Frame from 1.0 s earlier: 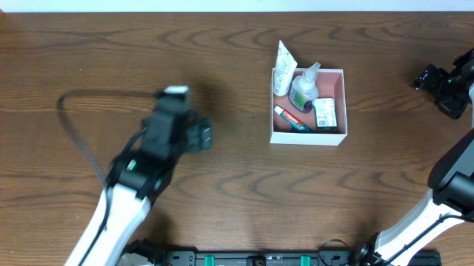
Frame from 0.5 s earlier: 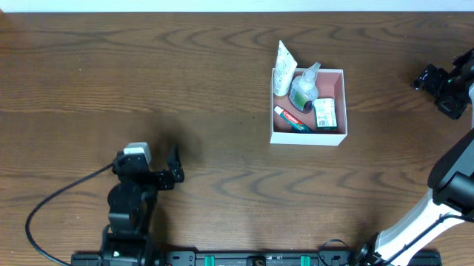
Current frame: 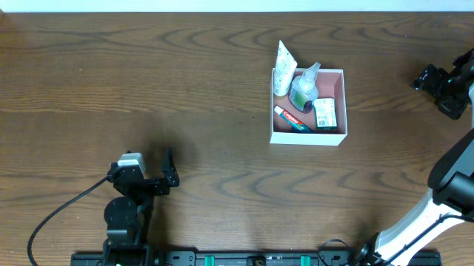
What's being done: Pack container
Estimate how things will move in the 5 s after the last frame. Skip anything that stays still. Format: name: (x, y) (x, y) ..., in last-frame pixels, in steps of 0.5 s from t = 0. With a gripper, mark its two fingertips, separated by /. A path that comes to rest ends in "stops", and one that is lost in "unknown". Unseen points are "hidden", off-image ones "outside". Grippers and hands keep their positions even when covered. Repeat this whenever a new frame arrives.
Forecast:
robot's right gripper: (412, 84)/(439, 106) (412, 84)/(439, 106) (412, 84)/(439, 106) (412, 84)/(439, 106) (412, 84)/(439, 106) (416, 71)/(449, 93) (353, 120)/(394, 123) (338, 142)/(381, 130) (333, 150)/(375, 138) (332, 153)/(372, 143) (333, 153)/(373, 143)

